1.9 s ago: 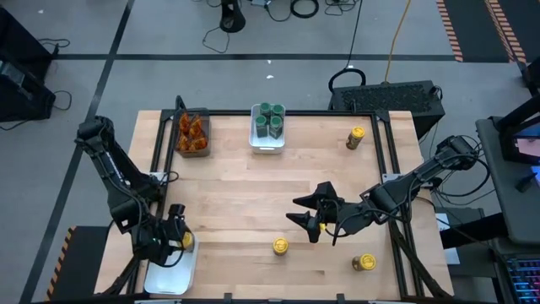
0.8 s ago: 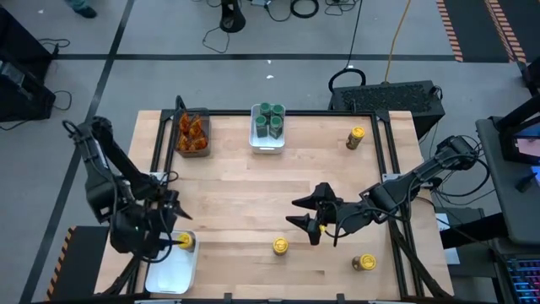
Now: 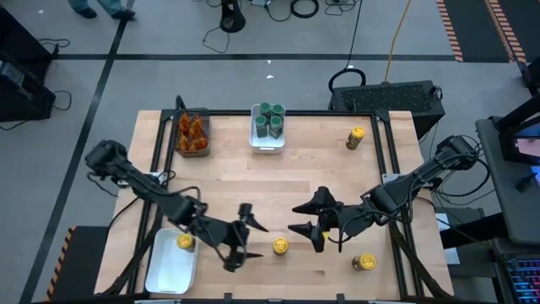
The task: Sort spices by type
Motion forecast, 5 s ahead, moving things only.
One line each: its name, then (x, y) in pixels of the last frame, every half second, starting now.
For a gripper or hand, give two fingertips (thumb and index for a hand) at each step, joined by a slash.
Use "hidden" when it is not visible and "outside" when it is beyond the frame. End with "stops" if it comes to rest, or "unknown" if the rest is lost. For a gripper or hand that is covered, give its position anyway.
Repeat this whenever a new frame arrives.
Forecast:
yellow-lidded spice jar: (280, 247) (280, 247) (280, 247) (280, 247) (280, 247) (280, 247) (280, 247) (280, 247) (280, 246) (280, 245) (235, 240)
human hand: outside outside outside outside outside outside (90, 9)/(88, 14) (91, 20)/(92, 27) (74, 8)/(77, 13) outside (115, 8)/(110, 13)
robot's left gripper: (269, 232)/(263, 256) (284, 237)/(281, 260) (291, 231)/(289, 254) (290, 238)/(286, 260) (288, 237)/(284, 259) (286, 236)/(283, 257) (286, 236)/(282, 257) (286, 237)/(283, 257) (286, 238)/(283, 256) (285, 238)/(283, 254) (242, 232)/(238, 250)
robot's right gripper: (289, 226)/(293, 211) (296, 238)/(298, 221) (300, 236)/(301, 218) (301, 235)/(303, 217) (301, 235)/(303, 216) stops

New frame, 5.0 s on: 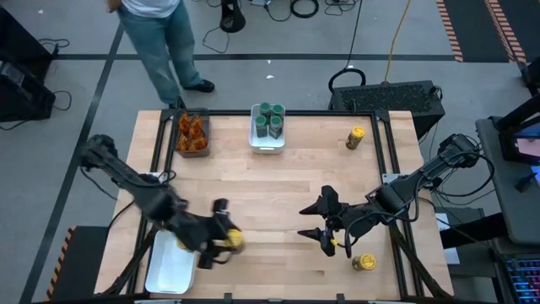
yellow-lidded spice jar: (235, 240) (180, 252) (166, 250) (164, 246) (168, 243) stops
human hand: (115, 8)/(110, 13) (140, 18)/(138, 25) (171, 33)/(166, 41) (178, 41)/(174, 49) (174, 36)/(170, 44) (157, 27)/(153, 35) (147, 29)/(142, 36) (141, 42)/(136, 49) (135, 60)/(131, 67) (141, 49)/(139, 57) (140, 36)/(137, 43)
robot's left gripper: (242, 232)/(238, 250) (188, 247)/(180, 264) (169, 250)/(158, 266) (172, 239)/(163, 256) (175, 238)/(167, 253) (177, 236)/(170, 251) (176, 234)/(167, 253) (173, 238)/(163, 258) (208, 221)/(202, 244) (235, 204)/(232, 226) (245, 196)/(241, 218)
robot's right gripper: (298, 232)/(300, 214) (294, 226)/(297, 209) (282, 218)/(288, 204) (277, 218)/(282, 204) (277, 217)/(282, 203) (274, 214)/(280, 199) (275, 215)/(280, 200) (274, 215)/(279, 200) (279, 224)/(282, 207) (316, 236)/(321, 221) (333, 271)/(342, 258)

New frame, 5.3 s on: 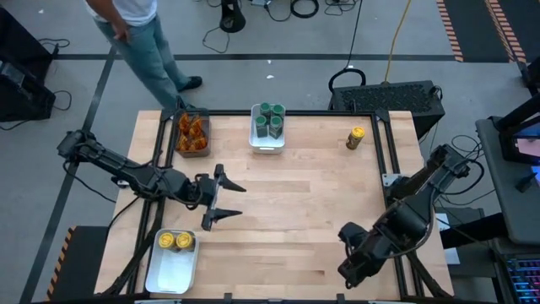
human hand: (130, 36)/(127, 44) (140, 37)/(137, 45) (150, 38)/(146, 45) (170, 32)/(167, 41) (171, 28)/(165, 36) (147, 16)/(142, 23) outside outside outside outside outside
robot's left gripper: (247, 192)/(242, 214) (247, 193)/(242, 215) (248, 190)/(244, 210) (248, 187)/(245, 207) (248, 186)/(245, 206) (248, 186)/(245, 206) (247, 189)/(244, 209) (232, 186)/(229, 206) (222, 192)/(217, 211) stops
robot's right gripper: (348, 277)/(360, 265) (362, 271)/(375, 259) (362, 265)/(373, 252) (362, 269)/(371, 255) (361, 271)/(370, 257) (363, 273)/(372, 259) (355, 273)/(362, 263) (307, 247)/(314, 237) (268, 219)/(273, 209) (274, 221)/(280, 210) (277, 219)/(283, 209)

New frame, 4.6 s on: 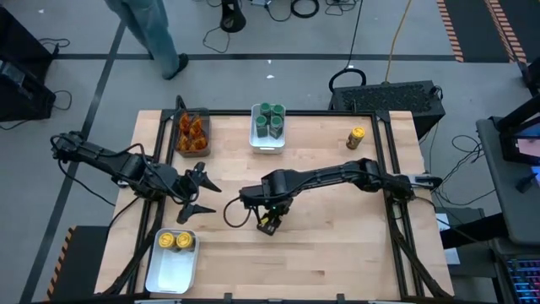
robot's left gripper: (222, 192)/(216, 212) (222, 192)/(217, 211) (222, 192)/(217, 211) (222, 192)/(217, 211) (222, 192)/(217, 211) (222, 191)/(217, 210) (243, 193)/(239, 212) (279, 202)/(279, 222) (283, 200)/(284, 219) (281, 200)/(282, 220) (279, 211)/(279, 230)
robot's right gripper: (275, 221)/(281, 211) (277, 219)/(283, 209) (278, 219)/(283, 209) (276, 220)/(284, 207) (275, 219)/(282, 205) (273, 207)/(280, 193) (292, 171)/(303, 157) (334, 166)/(344, 151) (350, 168)/(355, 154) stops

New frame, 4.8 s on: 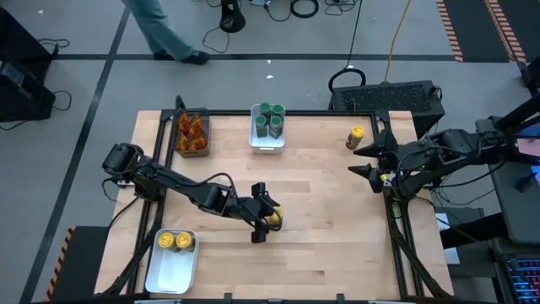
yellow-lidded spice jar: (276, 216) (276, 216) (276, 216) (276, 217) (276, 217) (276, 217) (276, 218) (255, 226) (216, 241) (172, 257) (178, 258)
human hand: outside outside outside outside (91, 2)/(88, 6) (85, 7)/(84, 13) (87, 22)/(87, 28) (104, 36)/(103, 42) (118, 46)/(115, 53) (114, 56)/(112, 63) (116, 49)/(113, 57)
robot's left gripper: (280, 206)/(281, 225) (280, 206)/(280, 225) (282, 199)/(281, 219) (282, 203)/(281, 222) (281, 205)/(280, 224) (281, 206)/(280, 225) (281, 208)/(280, 223) (275, 213)/(273, 229) (218, 234)/(211, 252) (181, 252)/(169, 267) (186, 255)/(175, 269)
robot's right gripper: (348, 168)/(353, 154) (345, 171)/(349, 157) (342, 173)/(347, 159) (342, 174)/(347, 159) (342, 174)/(347, 159) (343, 174)/(347, 159) (343, 174)/(347, 159) (342, 174)/(347, 159) (328, 173)/(332, 159) (301, 185)/(306, 173) (296, 189)/(302, 178)

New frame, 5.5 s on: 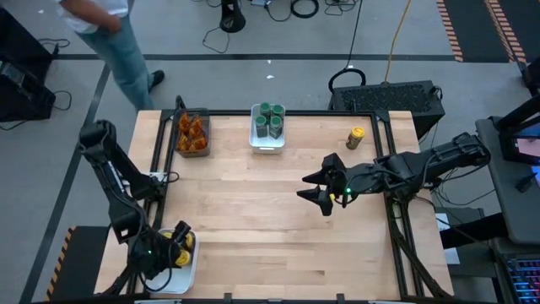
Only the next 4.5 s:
human hand: (121, 24)/(116, 32) (123, 8)/(119, 15) outside outside outside outside outside outside outside outside
robot's left gripper: (192, 254)/(182, 268) (193, 257)/(182, 270) (193, 255)/(179, 272) (195, 256)/(180, 272) (205, 243)/(193, 262) (238, 180)/(235, 205) (244, 131)/(249, 153) (245, 136)/(248, 158) (226, 131)/(230, 152) (227, 131)/(232, 150)
robot's right gripper: (297, 192)/(302, 180) (297, 192)/(303, 180) (297, 192)/(303, 180) (297, 192)/(303, 180) (300, 186)/(306, 175) (332, 148)/(343, 139) (358, 127)/(371, 119) (350, 123)/(362, 117) (350, 125)/(362, 119) (350, 135)/(362, 130)

